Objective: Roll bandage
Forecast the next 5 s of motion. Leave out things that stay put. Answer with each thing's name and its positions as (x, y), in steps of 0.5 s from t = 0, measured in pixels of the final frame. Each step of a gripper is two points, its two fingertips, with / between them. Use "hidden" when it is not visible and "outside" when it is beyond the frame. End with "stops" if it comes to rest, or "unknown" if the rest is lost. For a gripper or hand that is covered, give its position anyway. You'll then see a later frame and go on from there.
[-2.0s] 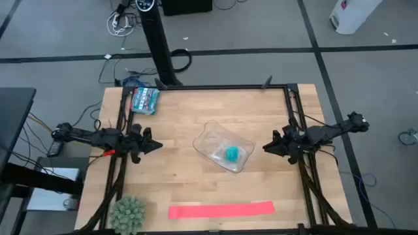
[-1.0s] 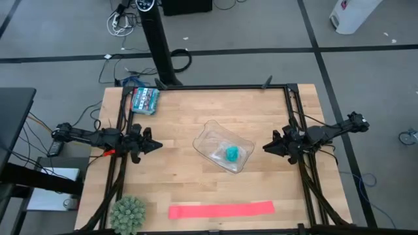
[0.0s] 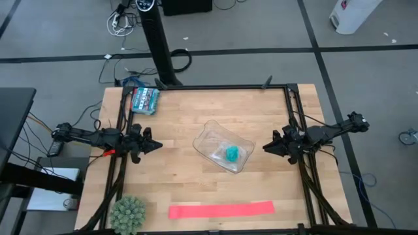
robot's left gripper: (163, 146)/(163, 146) (163, 146)/(163, 146) (163, 146)/(163, 146) (163, 146)/(163, 146) (162, 145)/(162, 145) (162, 143)/(162, 143) (162, 134)/(161, 134) (160, 127)/(161, 128) (166, 129)/(166, 130) (182, 147)/(182, 147) (189, 165)/(189, 165)
robot's right gripper: (264, 150)/(263, 148) (264, 150)/(263, 148) (264, 150)/(263, 148) (264, 150)/(263, 148) (265, 151)/(263, 149) (265, 150)/(263, 148) (263, 149)/(262, 147) (262, 145)/(261, 142) (261, 134)/(261, 132) (259, 133)/(259, 132) (259, 130)/(259, 129)

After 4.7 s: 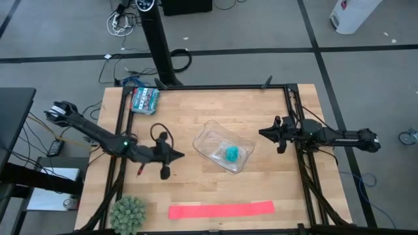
robot's left gripper: (185, 156)/(185, 157) (191, 167)/(191, 167) (187, 175)/(187, 176) (195, 182)/(195, 182) (194, 185)/(194, 185) (190, 189)/(190, 189) (179, 197)/(179, 198) (173, 205)/(173, 206) (176, 201)/(176, 205) (176, 198)/(175, 202) (179, 193)/(179, 197)
robot's right gripper: (259, 132)/(259, 131) (259, 133)/(259, 132) (259, 134)/(259, 133) (264, 139)/(263, 138) (259, 147)/(259, 146) (247, 162)/(247, 161) (236, 189)/(235, 189) (224, 189)/(223, 185) (222, 183)/(220, 178) (233, 204)/(230, 199) (243, 211)/(240, 207)

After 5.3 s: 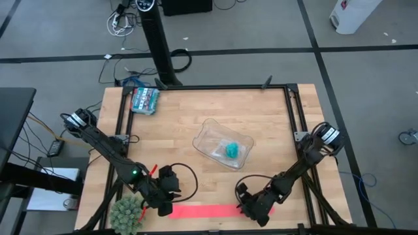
pink bandage: (221, 210) (221, 204) (224, 195) (232, 190) stops
robot's left gripper: (181, 192)/(181, 196) (182, 191)/(182, 196) (184, 189)/(184, 194) (186, 198)/(186, 202) (198, 195)/(198, 199) (200, 195)/(200, 199) (203, 197)/(203, 201) (201, 202)/(201, 206) (200, 202)/(200, 206) (202, 198)/(202, 202) (198, 196)/(198, 200)
robot's right gripper: (241, 212)/(238, 208) (245, 197)/(243, 193) (252, 182)/(250, 177) (250, 180)/(249, 175) (238, 205)/(236, 200) (226, 216)/(224, 211) (221, 214)/(219, 209) (224, 209)/(223, 205) (226, 218)/(225, 214) (225, 217)/(224, 212) (224, 215)/(223, 211)

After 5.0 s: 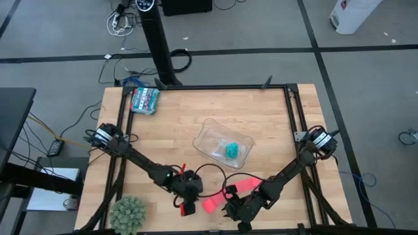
robot's left gripper: (198, 196)/(198, 200) (201, 200)/(201, 204) (201, 196)/(203, 207) (203, 198)/(204, 208) (207, 203)/(208, 212) (207, 202)/(208, 211) (208, 201)/(209, 210) (210, 206)/(211, 207) (215, 207)/(215, 208) (219, 190)/(219, 191) (221, 191)/(221, 192)
robot's right gripper: (224, 215)/(223, 211) (225, 216)/(223, 211) (225, 216)/(223, 211) (225, 216)/(223, 211) (224, 215)/(222, 210) (226, 218)/(225, 213) (222, 218)/(220, 213) (219, 212)/(217, 207) (229, 202)/(228, 197) (240, 191)/(240, 186) (235, 188)/(236, 182)

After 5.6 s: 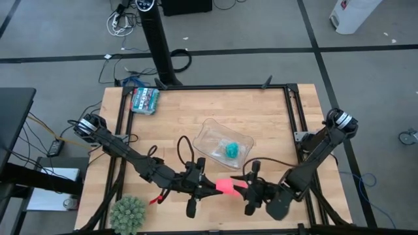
pink bandage: (229, 187) (228, 182) (227, 178) (231, 176) (235, 175) (233, 183) (239, 183) (237, 177) stops
robot's left gripper: (223, 190)/(223, 192) (222, 192)/(222, 193) (223, 195)/(222, 196) (221, 191)/(221, 192) (219, 180)/(219, 181) (218, 170)/(218, 171) (221, 190)/(221, 191) (228, 199)/(228, 201) (234, 200)/(234, 201) (238, 185)/(239, 186) (240, 178)/(240, 179)
robot's right gripper: (230, 185)/(231, 178) (227, 179)/(227, 178) (234, 148)/(234, 148) (243, 159)/(243, 159) (250, 191)/(250, 191) (253, 204)/(253, 204) (249, 170)/(249, 170) (242, 151)/(242, 151) (235, 150)/(235, 150) (233, 164)/(233, 164) (234, 188)/(234, 188)

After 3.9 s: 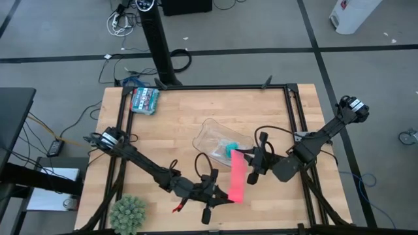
pink bandage: (237, 176) (237, 177) (238, 177) (239, 181) (239, 186) (240, 187) (239, 180) (239, 180) (239, 184) stops
robot's left gripper: (234, 201)/(233, 202) (238, 189)/(238, 190) (240, 177)/(240, 178) (240, 178)/(240, 179) (238, 178)/(238, 179) (237, 179)/(237, 180) (239, 180)/(239, 182) (239, 181)/(239, 183) (239, 186)/(239, 188) stops
robot's right gripper: (235, 150)/(235, 150) (233, 159)/(233, 159) (233, 184)/(233, 184) (240, 197)/(240, 191) (247, 208)/(245, 192) (245, 210)/(244, 195) (252, 197)/(256, 187) (255, 196)/(260, 185) (243, 184)/(246, 174) (233, 181)/(235, 173) (234, 169)/(234, 169)

